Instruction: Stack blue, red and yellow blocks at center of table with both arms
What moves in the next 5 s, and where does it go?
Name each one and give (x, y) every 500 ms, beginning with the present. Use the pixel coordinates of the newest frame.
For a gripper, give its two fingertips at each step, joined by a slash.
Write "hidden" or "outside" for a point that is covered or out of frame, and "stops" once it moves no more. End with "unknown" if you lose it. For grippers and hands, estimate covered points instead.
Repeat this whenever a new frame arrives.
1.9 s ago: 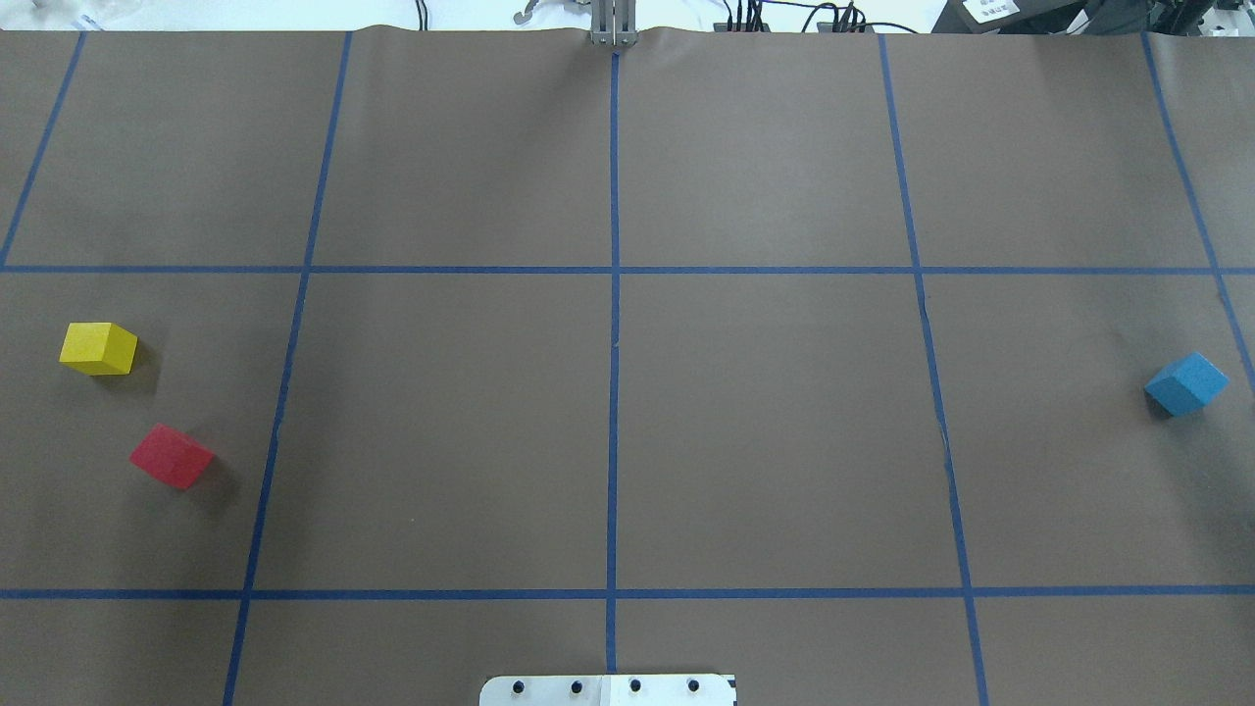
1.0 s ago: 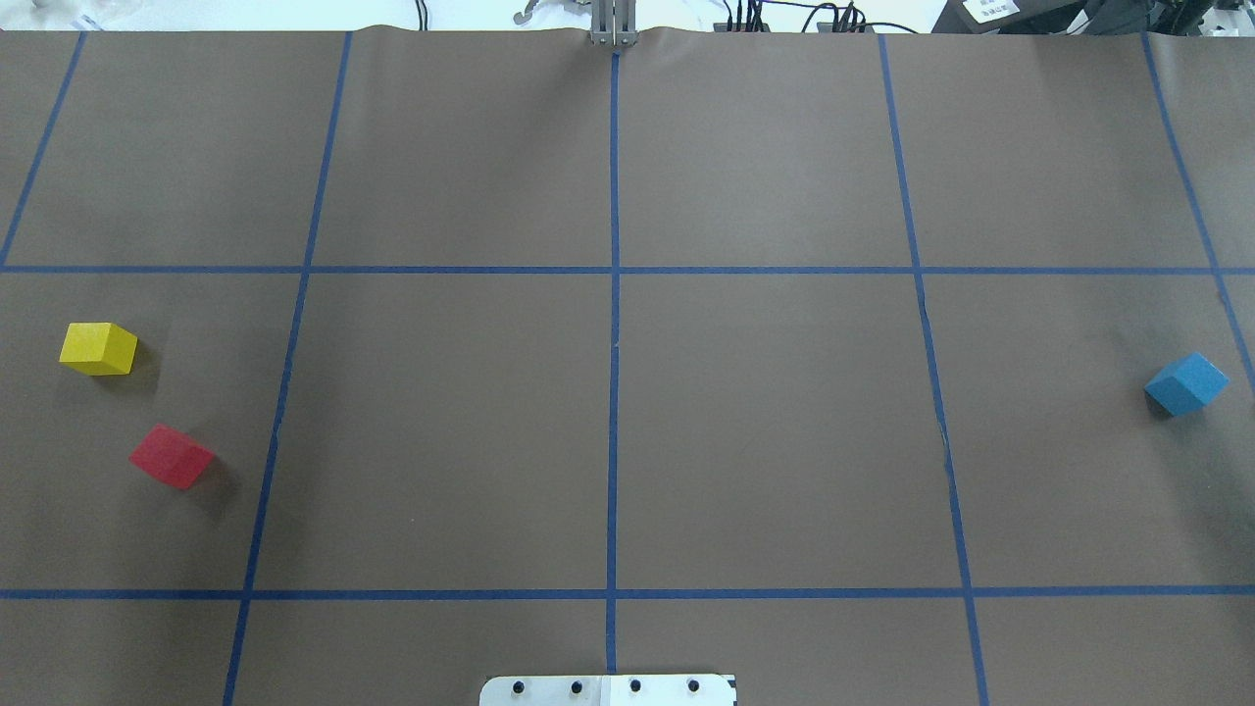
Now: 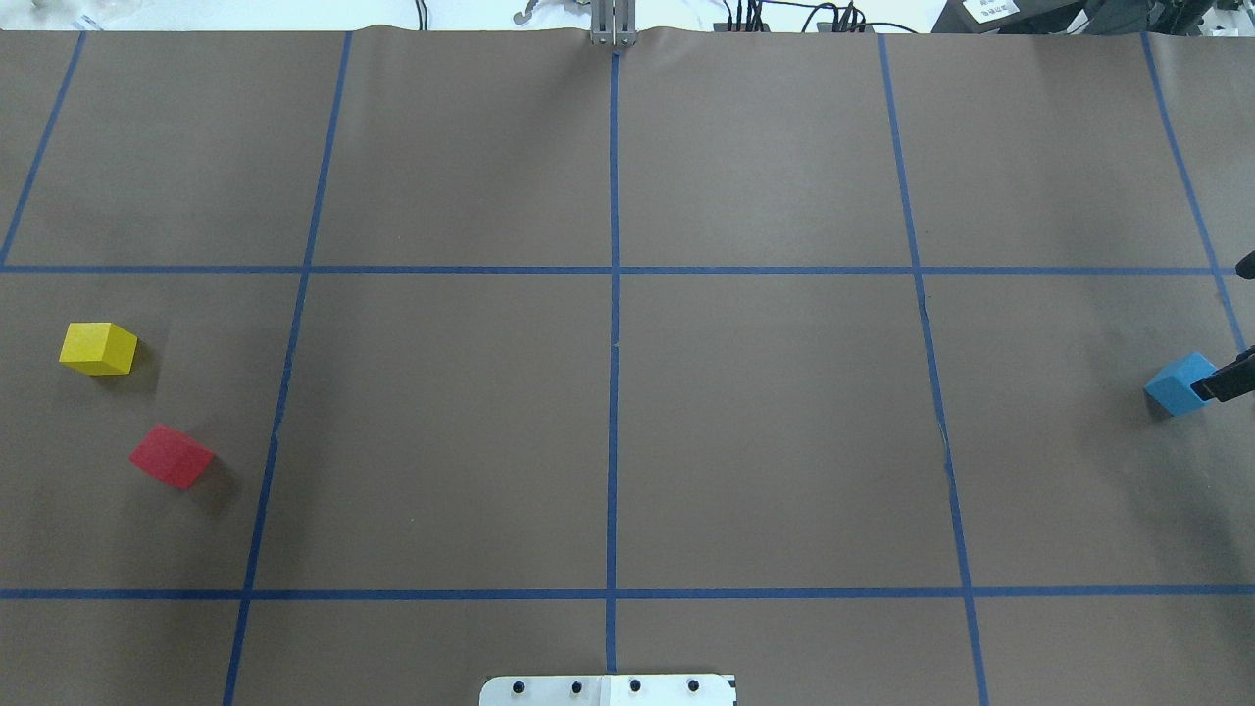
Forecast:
blue block: (1186, 384) (1186, 384) (1186, 384) (1186, 377) (1184, 344) (1043, 319) (737, 325) (662, 330) (620, 340) stops
robot's right gripper: (1199, 392)/(1253, 357) (1190, 396)/(1243, 357) (1164, 397)/(1211, 357) (1166, 400)/(1199, 370) (1164, 373)/(1191, 352) (1031, 314)/(1067, 304) (682, 320)/(725, 324) (605, 323)/(646, 329) (599, 339)/(640, 344) (597, 346)/(638, 348) (575, 337)/(644, 339)

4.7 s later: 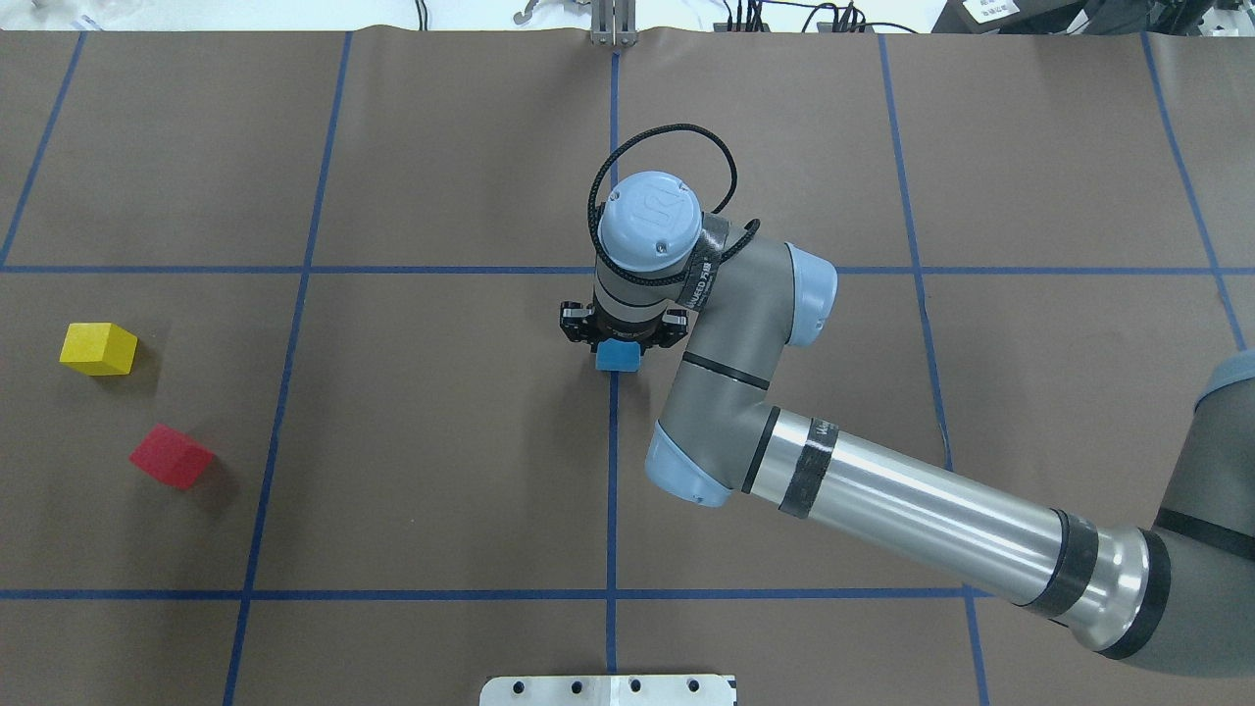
red block: (173, 457) (173, 457) (173, 457) (173, 457) (174, 457) (175, 457) (180, 458) (211, 463) (394, 382) (571, 310) (606, 305)
robot's left gripper: outside outside (6, 327)/(81, 331) (112, 404)/(181, 423) (137, 428)/(199, 465) (139, 429)/(197, 470) (145, 438)/(198, 474) (192, 456)/(226, 476) (370, 379)/(414, 388) (568, 302)/(614, 310) (592, 296)/(635, 310)
robot's right gripper: (593, 345)/(639, 347) (577, 320)/(650, 325) (734, 298)/(807, 305) (776, 301)/(849, 304) (784, 298)/(857, 301) (789, 300)/(861, 302) (794, 302)/(866, 305) (820, 288)/(893, 293) (964, 270)/(1036, 269) (1083, 272)/(1155, 265) (1101, 274)/(1173, 268)

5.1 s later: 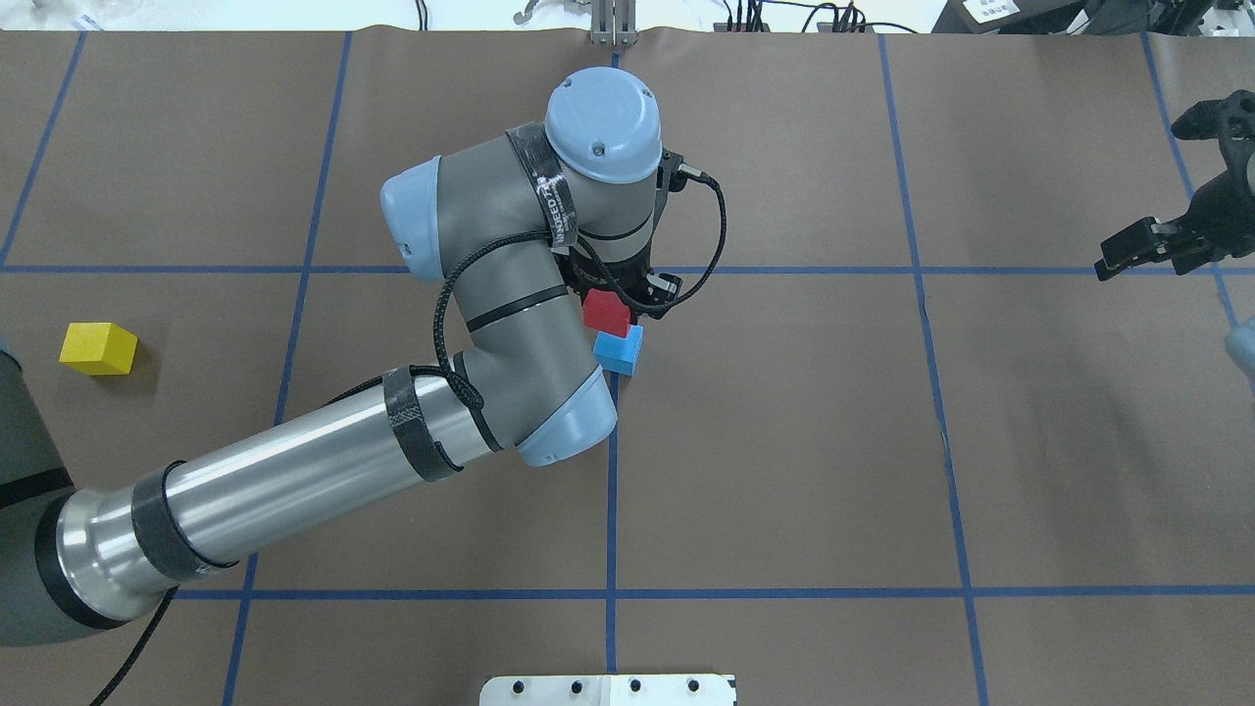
robot's left gripper: (592, 301)/(634, 316) (600, 320)/(641, 336) (598, 320)/(638, 335) (597, 321)/(637, 336) (596, 326)/(638, 338) (599, 328)/(641, 339) (600, 328)/(641, 339) (598, 326)/(640, 338) (598, 326)/(640, 338) (585, 321)/(642, 336) (586, 308)/(659, 328)

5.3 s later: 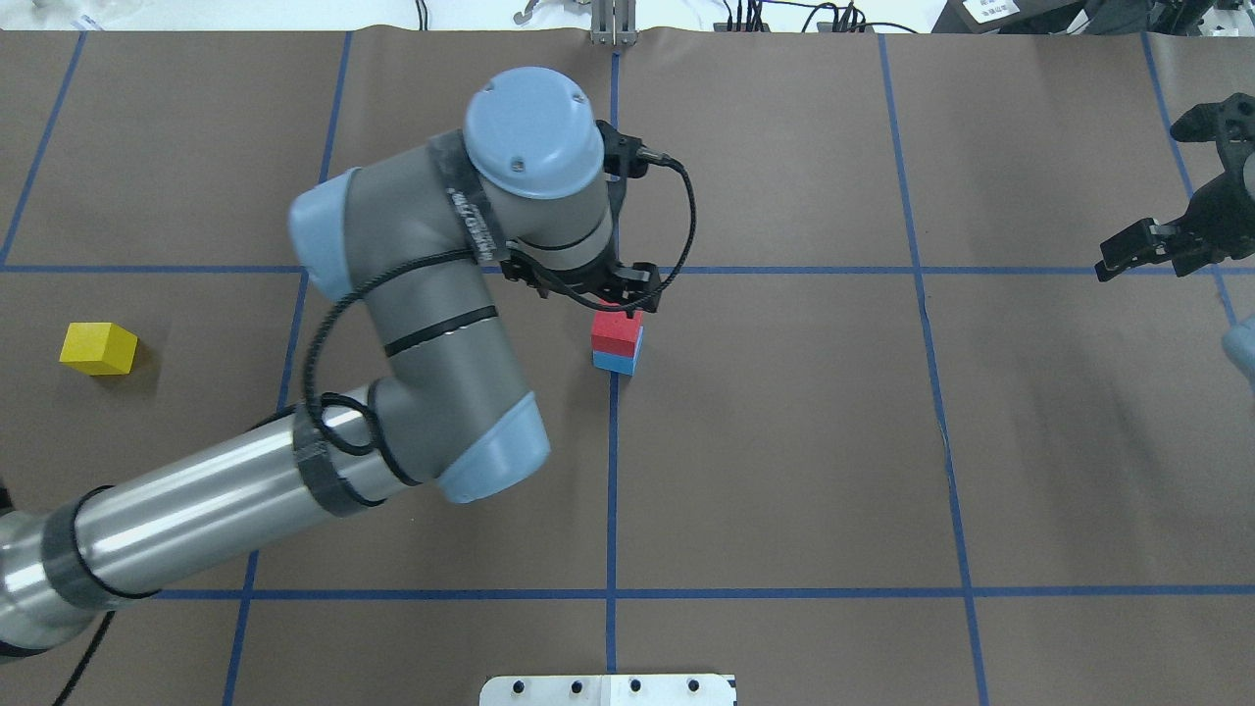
yellow block: (98, 349) (98, 349) (98, 349) (98, 349) (98, 349) (98, 349) (98, 349) (119, 348) (142, 347) (354, 308) (590, 287)
robot's left gripper: (551, 292)/(629, 311) (286, 278)/(362, 300) (62, 299)/(134, 318) (35, 315)/(107, 326) (41, 320)/(115, 323) (41, 325)/(115, 327) (49, 327)/(122, 327) (74, 345)/(143, 344) (129, 350)/(170, 348) (349, 314)/(394, 311) (566, 288)/(616, 289)

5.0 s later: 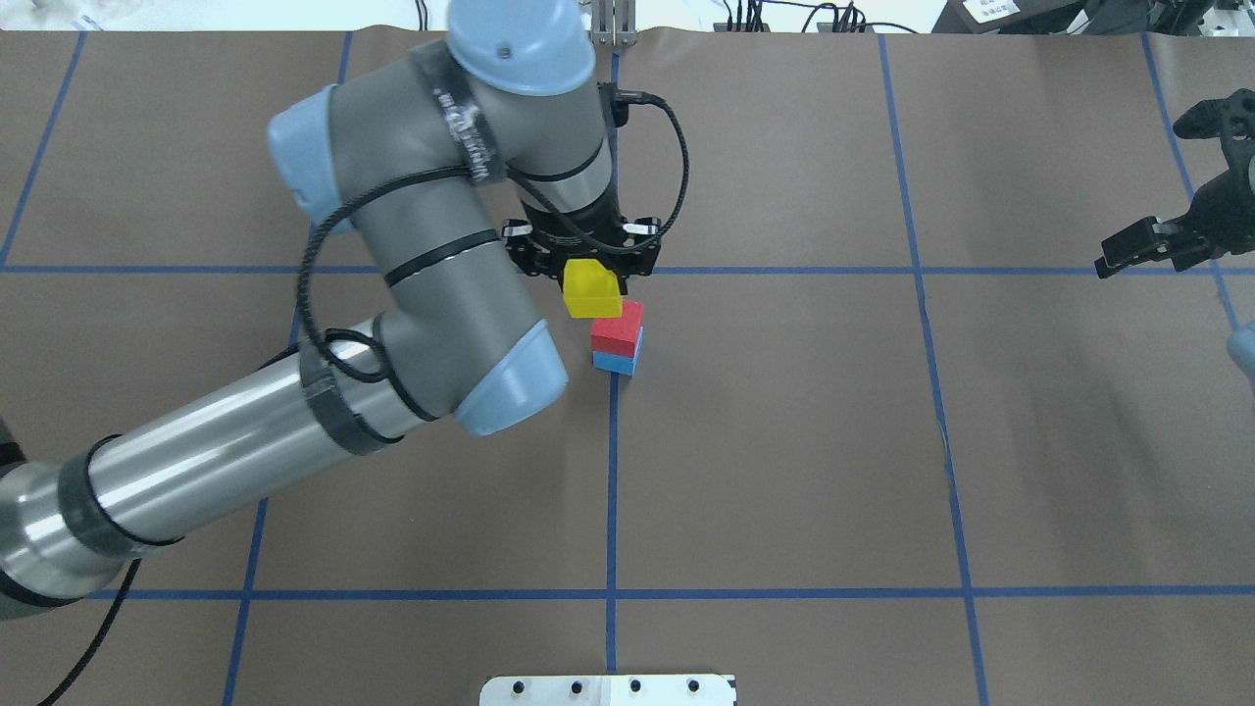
yellow block: (592, 286) (611, 299) stops
robot's left gripper: (567, 288)/(617, 289) (603, 306)/(650, 312) (602, 308)/(647, 315) (601, 304)/(646, 311) (598, 301)/(643, 308) (596, 303)/(641, 310) (597, 303)/(643, 310) (597, 304)/(642, 311) (597, 306)/(642, 313) (597, 307)/(643, 314) (582, 300)/(660, 311)

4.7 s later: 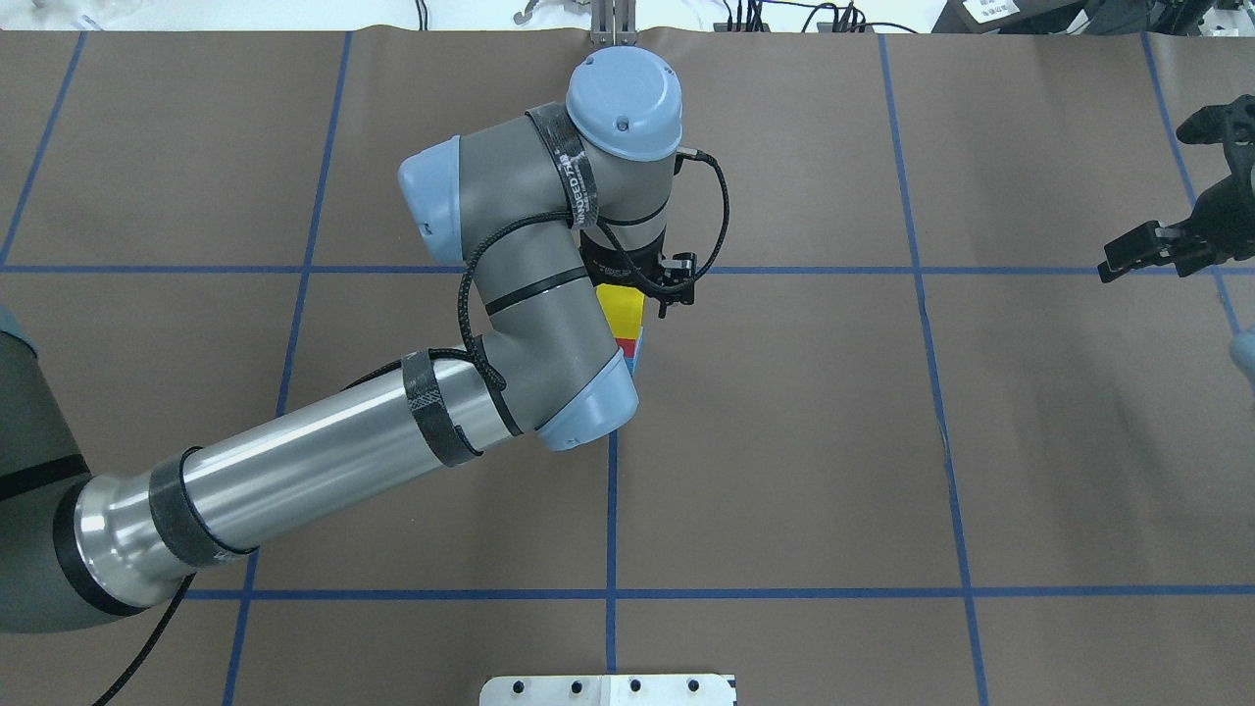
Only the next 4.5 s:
robot's left gripper: (586, 302)/(654, 312) (559, 307)/(640, 319) (301, 311)/(383, 336) outside/(48, 268) outside outside outside outside outside outside
robot's right gripper: (1104, 275)/(1176, 269) (1105, 274)/(1177, 268) (1118, 275)/(1191, 270) (1186, 234)/outside outside outside outside outside stops

